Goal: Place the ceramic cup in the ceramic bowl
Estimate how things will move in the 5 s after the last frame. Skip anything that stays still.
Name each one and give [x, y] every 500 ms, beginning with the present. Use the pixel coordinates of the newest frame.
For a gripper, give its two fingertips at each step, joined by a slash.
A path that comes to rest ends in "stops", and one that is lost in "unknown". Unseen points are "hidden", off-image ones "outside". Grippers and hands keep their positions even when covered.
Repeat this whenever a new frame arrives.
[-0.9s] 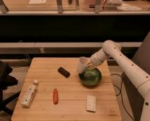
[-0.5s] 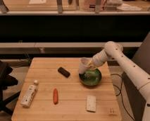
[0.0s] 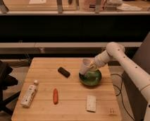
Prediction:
white ceramic cup: [86, 66] [86, 67] [87, 67] [88, 67] [88, 67] [88, 67] [88, 67] [89, 67] stops
robot's right gripper: [91, 70]/[90, 69] [92, 70]/[91, 69] [93, 70]/[92, 69] [93, 70]/[92, 69] [93, 70]/[93, 69] [94, 70]/[93, 69] [94, 70]/[93, 70] [94, 70]/[94, 70] [95, 71]/[93, 69] stops

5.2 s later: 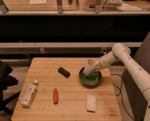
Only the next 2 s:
white ceramic cup: [90, 67] [90, 67] [90, 68] [90, 70] [90, 70]
robot's right gripper: [96, 72]/[93, 69] [96, 72]/[93, 69] [98, 73]/[92, 68] [99, 74]/[92, 67] [99, 74]/[91, 67]

